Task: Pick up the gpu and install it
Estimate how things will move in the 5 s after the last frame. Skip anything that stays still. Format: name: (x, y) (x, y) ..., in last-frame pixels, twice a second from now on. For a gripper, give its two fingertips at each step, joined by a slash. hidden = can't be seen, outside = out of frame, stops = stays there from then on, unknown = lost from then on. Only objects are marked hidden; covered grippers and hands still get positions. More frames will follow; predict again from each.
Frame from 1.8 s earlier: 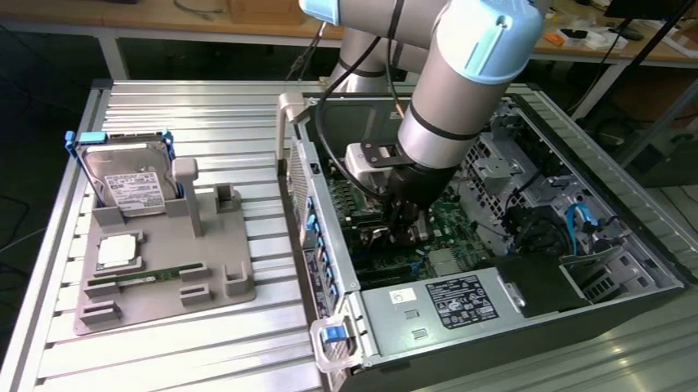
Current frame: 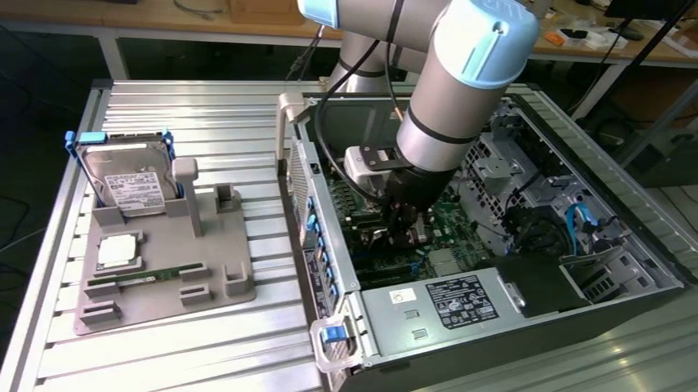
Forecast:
robot gripper: (400, 244)/(398, 237) (401, 245)/(398, 236) (401, 247)/(397, 234) (403, 250)/(396, 230) (405, 254)/(394, 224) (406, 251)/(396, 222) (406, 247)/(396, 220) (405, 242)/(396, 218) (402, 234)/(399, 226) (402, 230)/(400, 224) (402, 227)/(400, 223)

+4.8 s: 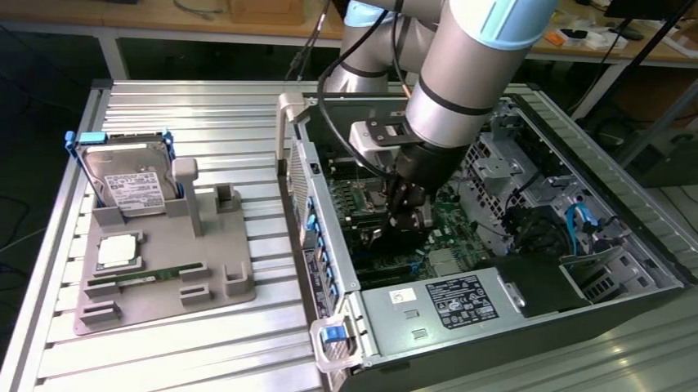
robot gripper: (402, 228)/(400, 223) (402, 227)/(400, 223) (402, 227)/(400, 222) (401, 227)/(399, 222) (395, 228)/(393, 223) (389, 229)/(386, 225) (382, 230)/(380, 226) (377, 230)/(375, 226) (375, 227)/(372, 223) (372, 225)/(370, 220) (370, 222)/(368, 217)

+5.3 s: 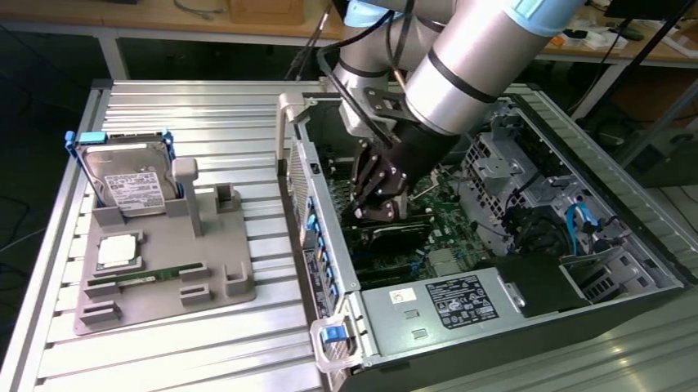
robot gripper: (369, 220)/(366, 216) (365, 218)/(363, 214) (361, 217)/(359, 212) (357, 215)/(355, 210) (356, 215)/(354, 210) (355, 215)/(353, 210) (355, 215)/(352, 210) stops

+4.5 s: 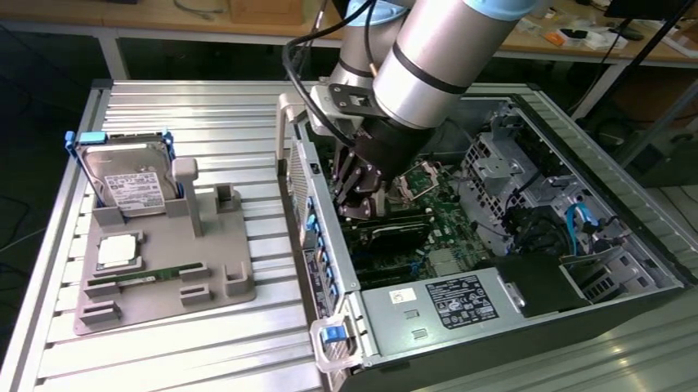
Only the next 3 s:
robot gripper: (351, 219)/(349, 215) (351, 219)/(349, 215) (351, 217)/(349, 213) (352, 213)/(350, 208) (353, 209)/(351, 204) (359, 208)/(357, 203) (364, 207)/(362, 203)

